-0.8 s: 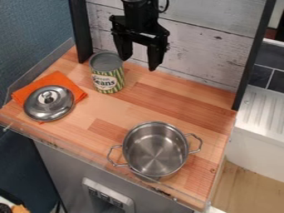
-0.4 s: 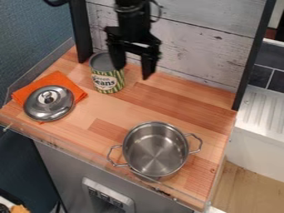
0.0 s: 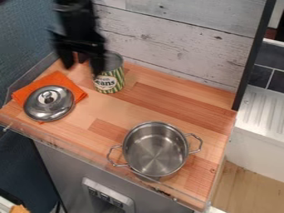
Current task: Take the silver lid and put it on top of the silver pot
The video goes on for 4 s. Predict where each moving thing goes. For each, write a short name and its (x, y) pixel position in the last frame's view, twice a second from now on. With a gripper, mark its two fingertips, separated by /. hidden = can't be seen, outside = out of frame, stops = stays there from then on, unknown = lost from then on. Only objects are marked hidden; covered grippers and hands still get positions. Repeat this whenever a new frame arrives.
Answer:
silver lid: (49, 103) (49, 103) (49, 103) (49, 104) (48, 105) (61, 78) (109, 97) (143, 123) (155, 139)
black robot gripper: (68, 68)/(97, 77) (27, 83)/(58, 89) (29, 90)/(58, 96) (36, 96)/(55, 99) (44, 101)/(52, 102) (58, 75)/(66, 77) (104, 95)/(113, 98) (138, 121)/(147, 124) (151, 136)/(160, 140)

